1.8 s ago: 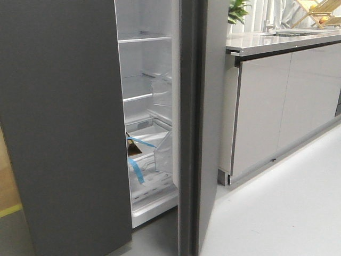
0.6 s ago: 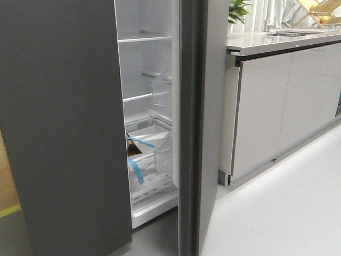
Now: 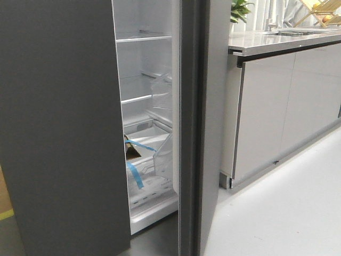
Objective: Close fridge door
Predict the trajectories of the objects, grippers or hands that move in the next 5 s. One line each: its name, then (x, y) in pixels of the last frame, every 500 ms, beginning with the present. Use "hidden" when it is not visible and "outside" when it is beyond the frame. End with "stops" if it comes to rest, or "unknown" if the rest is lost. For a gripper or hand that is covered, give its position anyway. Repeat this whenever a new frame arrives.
dark grey fridge door: (198, 121) (198, 121) (199, 125) (201, 126) (203, 126) (206, 127) (208, 127) stops

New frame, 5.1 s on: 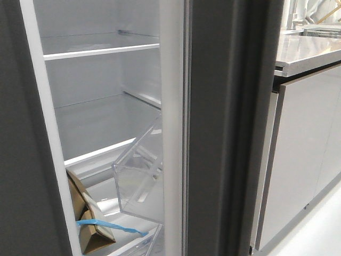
dark grey fridge door: (210, 127) (210, 127) (210, 127) (206, 127) (202, 127) (190, 126) (173, 124) (153, 123) (145, 123) stops

